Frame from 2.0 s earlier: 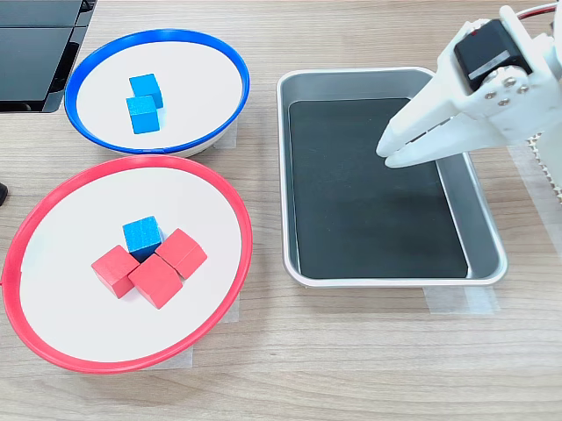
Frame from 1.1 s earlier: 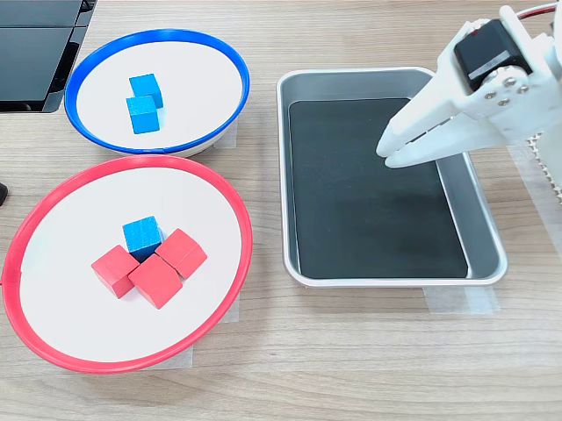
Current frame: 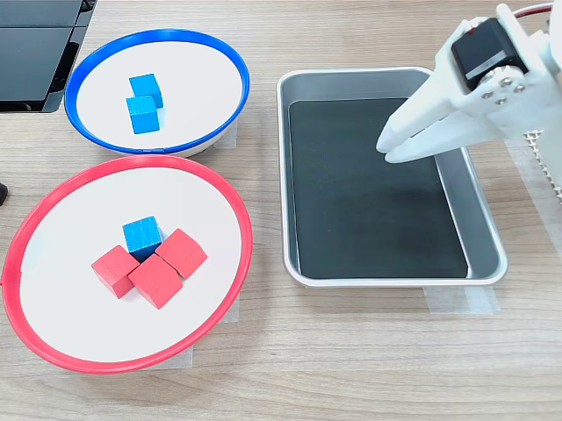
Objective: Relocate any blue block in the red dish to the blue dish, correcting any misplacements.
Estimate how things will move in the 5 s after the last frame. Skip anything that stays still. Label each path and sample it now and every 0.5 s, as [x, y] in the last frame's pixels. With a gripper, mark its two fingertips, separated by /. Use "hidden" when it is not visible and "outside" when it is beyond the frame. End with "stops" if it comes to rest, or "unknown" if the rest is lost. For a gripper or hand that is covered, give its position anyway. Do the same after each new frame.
blue block: [143, 239] [143, 239] [143, 239] [143, 239] [143, 239] [143, 239] [143, 239] [143, 239] [140, 247] [145, 251] [155, 246]
red block: [116, 271] [116, 271] [116, 271] [116, 271] [116, 271] [116, 271] [116, 271] [116, 271] [112, 276] [112, 283] [111, 288]
red block: [155, 281] [155, 281] [155, 281] [155, 281] [155, 281] [155, 281] [155, 281] [155, 281] [153, 288] [152, 296] [150, 302]
red block: [181, 253] [181, 253] [181, 253] [181, 253] [181, 253] [181, 253] [181, 253] [181, 253] [185, 268] [184, 272] [185, 277]
gripper: [368, 180]/[368, 179] [322, 122]/[322, 122] [139, 102]/[143, 96] [156, 189]/[169, 171] [143, 247]/[156, 224] [166, 255]/[178, 232] [159, 257]/[171, 236] [152, 255]/[164, 235] [156, 283]/[169, 259] [165, 288]/[177, 264] [181, 291]/[191, 268]

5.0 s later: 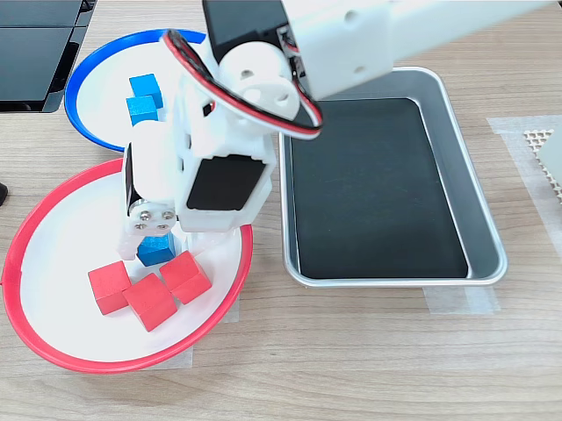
blue block: [155, 246] [154, 249] [152, 251] [151, 252] [114, 231] [141, 124] [189, 65] [192, 58] [190, 78] [174, 103] [173, 105]
gripper: [181, 291]/[191, 268] [165, 272]/[176, 253] [162, 282]/[167, 269] [161, 285]/[161, 283] [113, 274]/[114, 273] [136, 168]/[136, 167] [190, 102]/[191, 101] [195, 101]/[195, 101] [187, 114]/[187, 113] [196, 127]/[206, 116] [201, 111]/[201, 110]

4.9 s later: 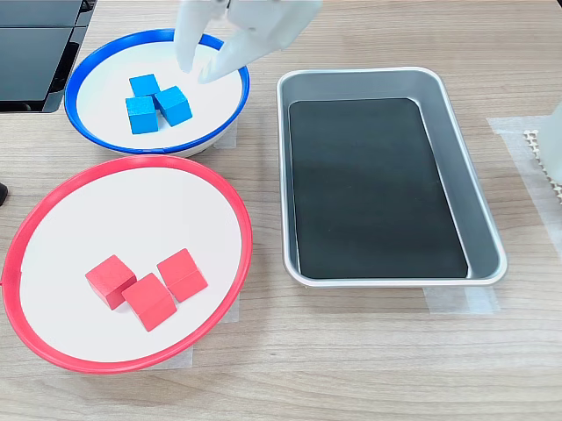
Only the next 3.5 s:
gripper: [187, 110]/[187, 110] [266, 122]/[266, 122] [333, 162]/[333, 162] [362, 180]/[362, 180] [367, 183]/[367, 183] [371, 187]/[371, 187] stops

